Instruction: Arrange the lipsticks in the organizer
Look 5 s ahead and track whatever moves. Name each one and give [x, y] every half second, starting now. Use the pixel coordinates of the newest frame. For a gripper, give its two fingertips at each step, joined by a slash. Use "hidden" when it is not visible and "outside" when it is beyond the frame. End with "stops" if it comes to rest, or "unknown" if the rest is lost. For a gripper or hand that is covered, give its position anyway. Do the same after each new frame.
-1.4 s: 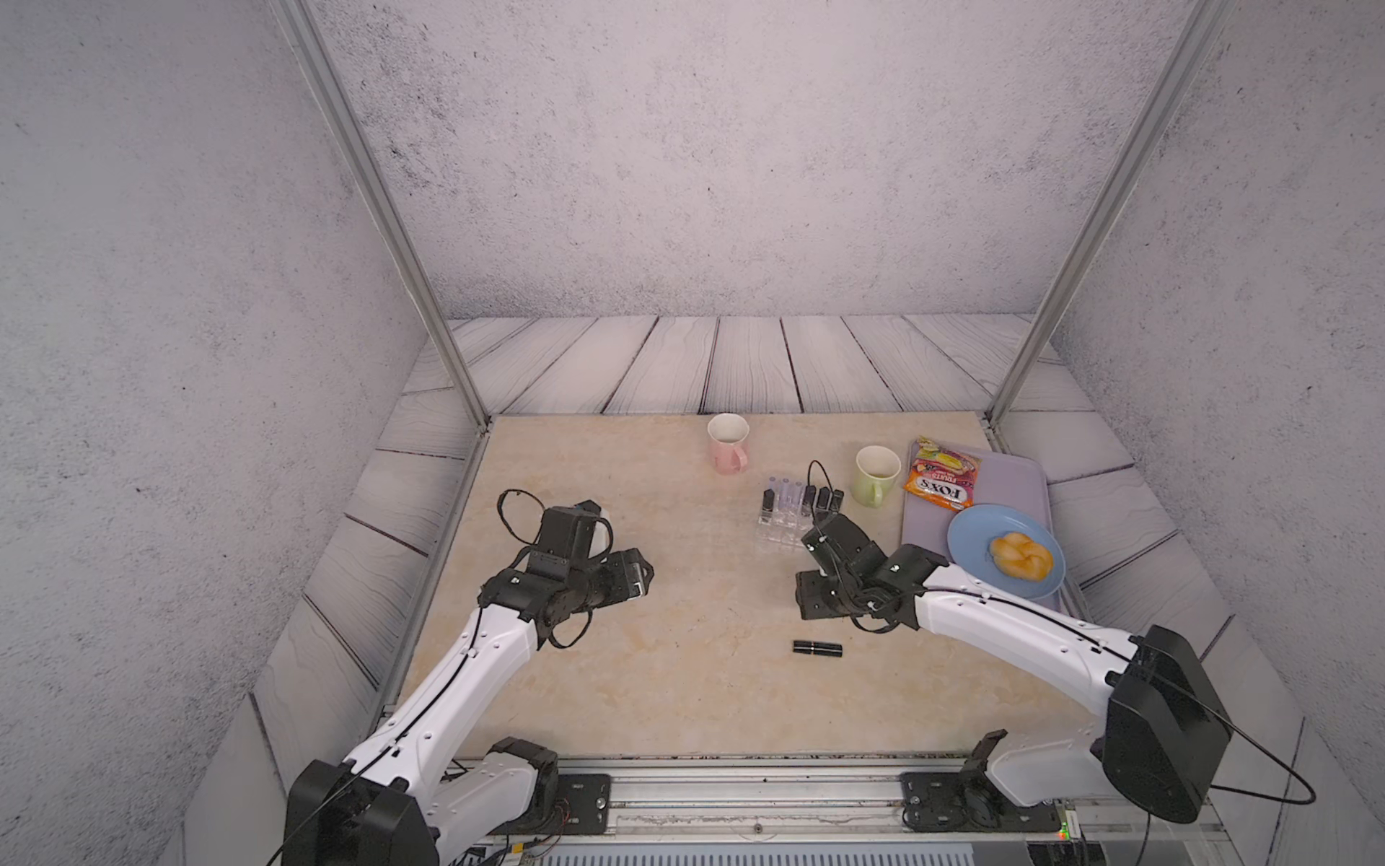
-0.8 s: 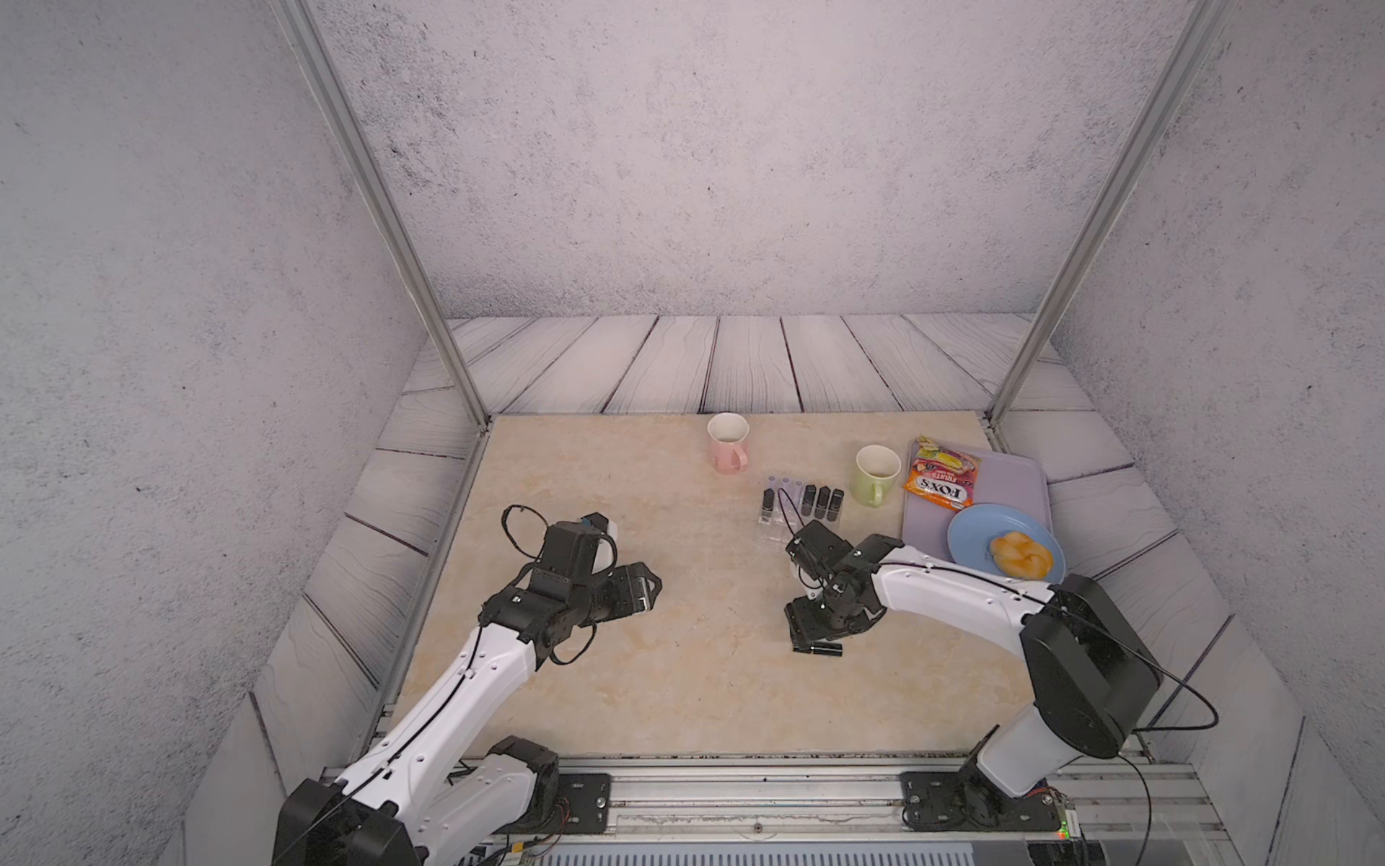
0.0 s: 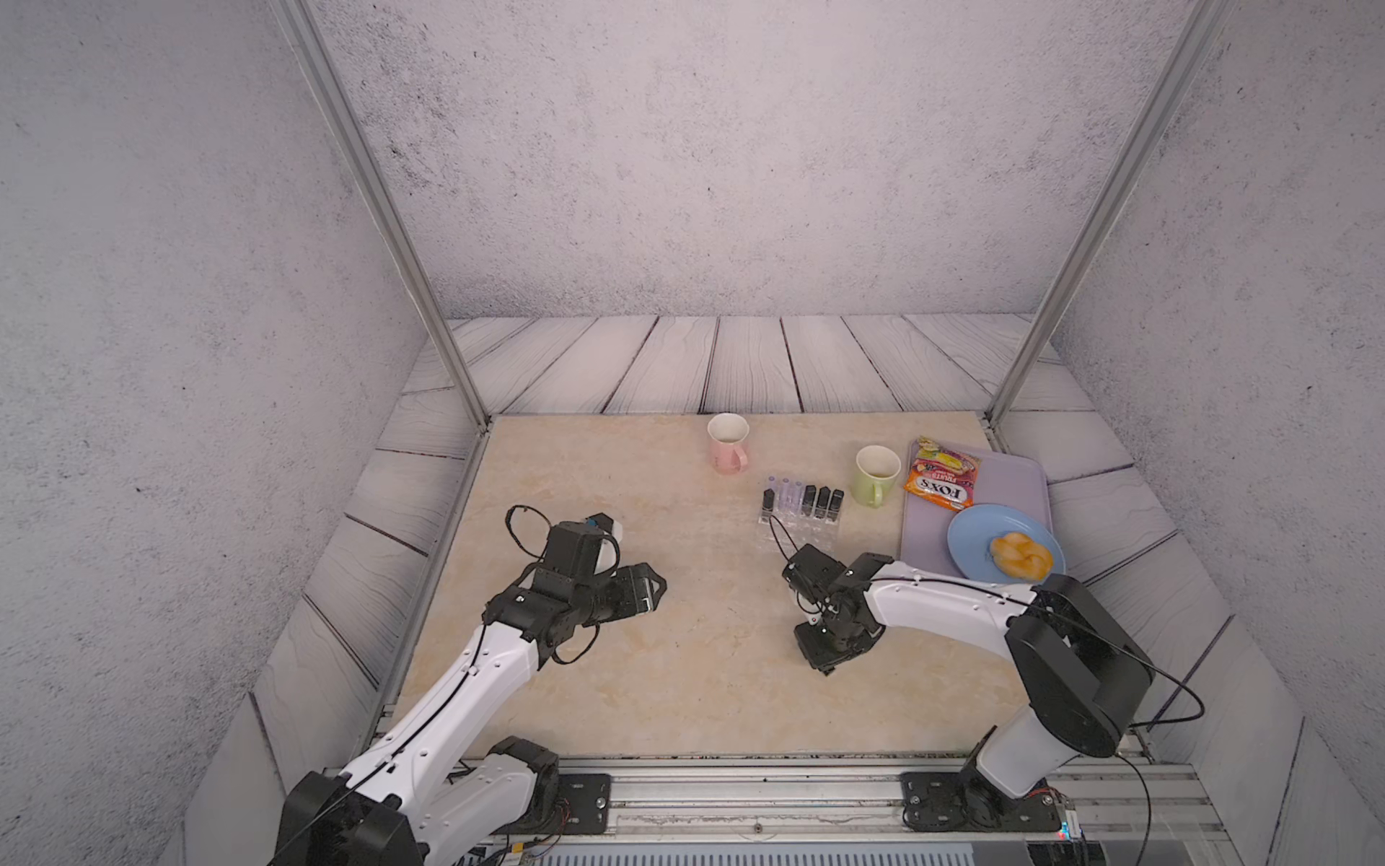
black lipstick: hidden hidden [740, 647] hidden hidden [703, 565] [715, 553] [725, 543] [727, 539] [727, 537] hidden
robot's left gripper: [632, 594]/[665, 585] [653, 592]/[676, 577] [715, 646]/[731, 631] [722, 639]/[732, 630] [722, 644]/[728, 639] [695, 594]/[701, 589] [708, 543]/[712, 541] [711, 540]/[715, 538] [711, 539]/[715, 537] [698, 551]/[712, 541] [645, 560]/[670, 548]
robot's right gripper: [813, 663]/[827, 657] [782, 662]/[787, 655] [755, 669]/[759, 660] [740, 663]/[744, 655] [740, 662]/[743, 653] [741, 625]/[767, 601] [732, 541]/[745, 557] [728, 528]/[731, 544] [734, 525]/[734, 532] [736, 521]/[737, 528] [797, 484]/[804, 488]

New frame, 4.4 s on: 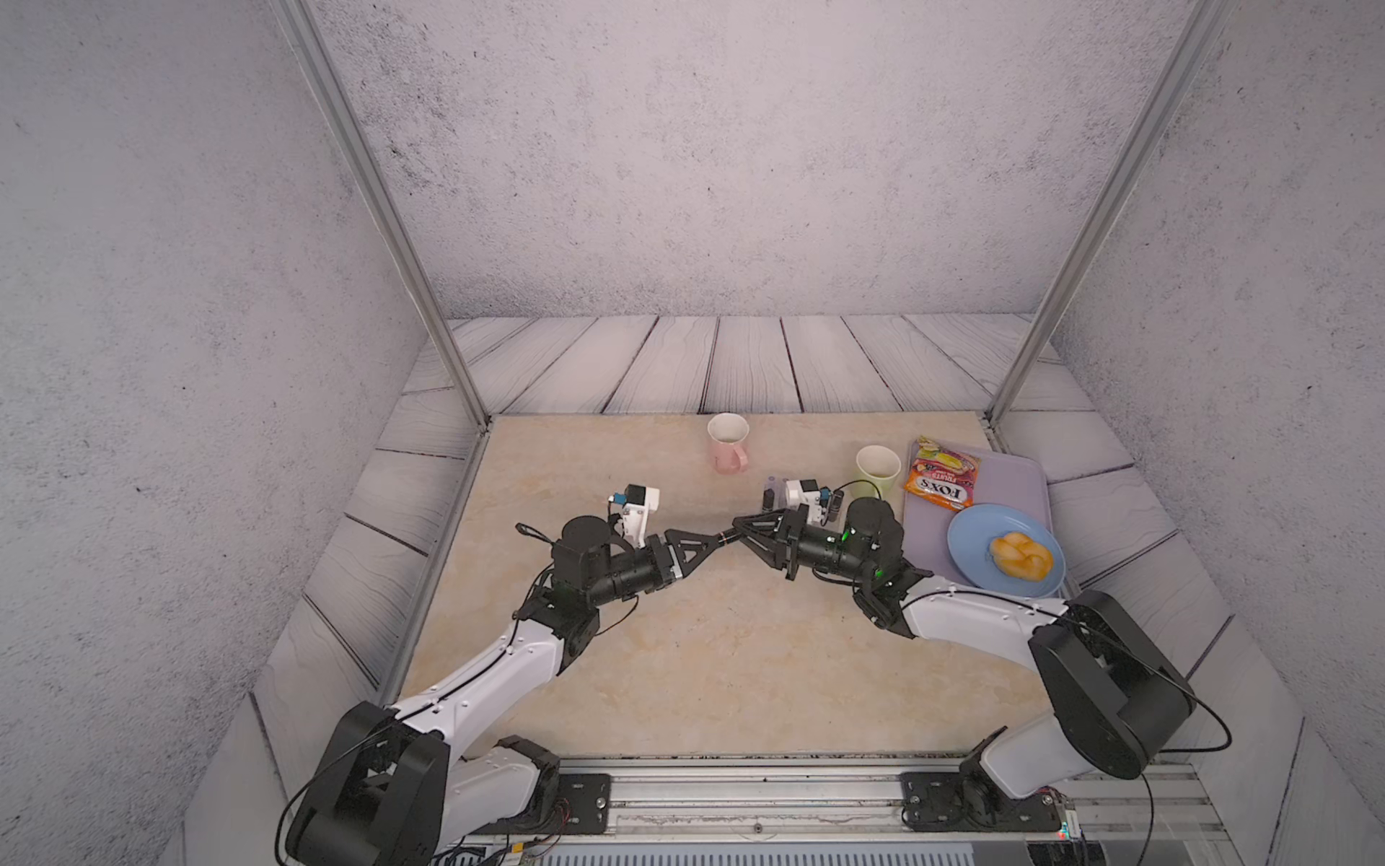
black lipstick: [727, 537] hidden hidden hidden hidden hidden [779, 504] stops
robot's left gripper: [705, 548]/[716, 541] [650, 553]/[673, 541] [640, 570]/[665, 560] [640, 571]/[666, 560] [641, 572]/[666, 561] [641, 572]/[666, 561] [615, 549]/[641, 537] [518, 514]/[558, 504] [459, 581]/[492, 561] [474, 558]/[508, 539] [509, 541]/[562, 529]
robot's right gripper: [735, 522]/[735, 529] [783, 494]/[789, 498] [795, 494]/[804, 494] [776, 486]/[785, 485] [777, 490]/[786, 489] [775, 493]/[797, 491] [796, 472]/[834, 474] [870, 486]/[920, 493] [944, 513]/[996, 526] [929, 526]/[977, 534] [918, 524]/[965, 529]

